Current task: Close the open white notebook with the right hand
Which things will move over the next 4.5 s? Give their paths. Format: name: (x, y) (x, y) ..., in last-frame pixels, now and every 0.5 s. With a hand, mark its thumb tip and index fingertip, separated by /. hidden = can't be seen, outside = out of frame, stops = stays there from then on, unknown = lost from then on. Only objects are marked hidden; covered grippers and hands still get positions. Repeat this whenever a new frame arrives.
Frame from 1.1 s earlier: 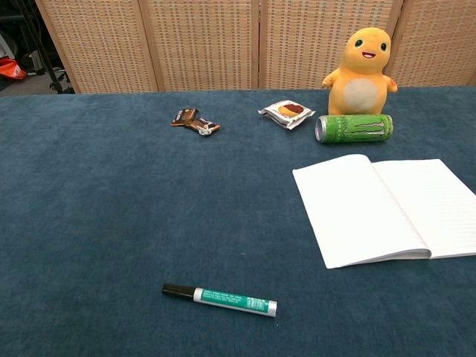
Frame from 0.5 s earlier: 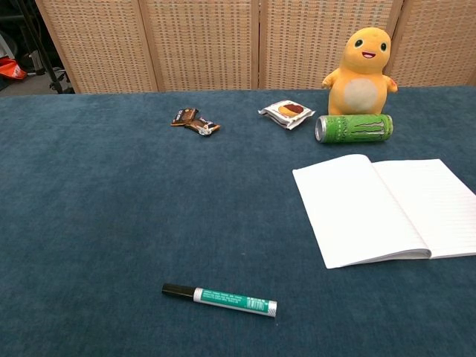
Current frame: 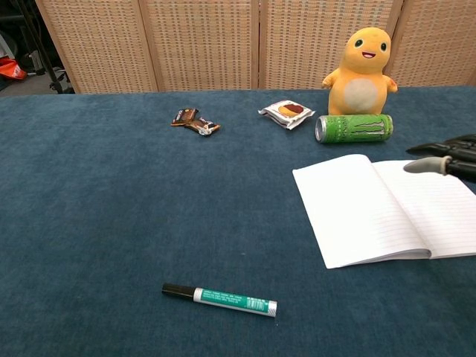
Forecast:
white notebook with yellow spine: (396, 208) (396, 208) (396, 208) (396, 208) (396, 208) (394, 197) (402, 189) (419, 179) (436, 173) (442, 178)
right robot hand: (475, 258)/(405, 168) (411, 266)/(340, 183) (402, 264)/(335, 189) (389, 268)/(325, 196) (386, 266)/(324, 193) (368, 238)/(331, 192) (379, 222)/(354, 182) (415, 211)/(410, 167) (456, 209)/(461, 163) outside

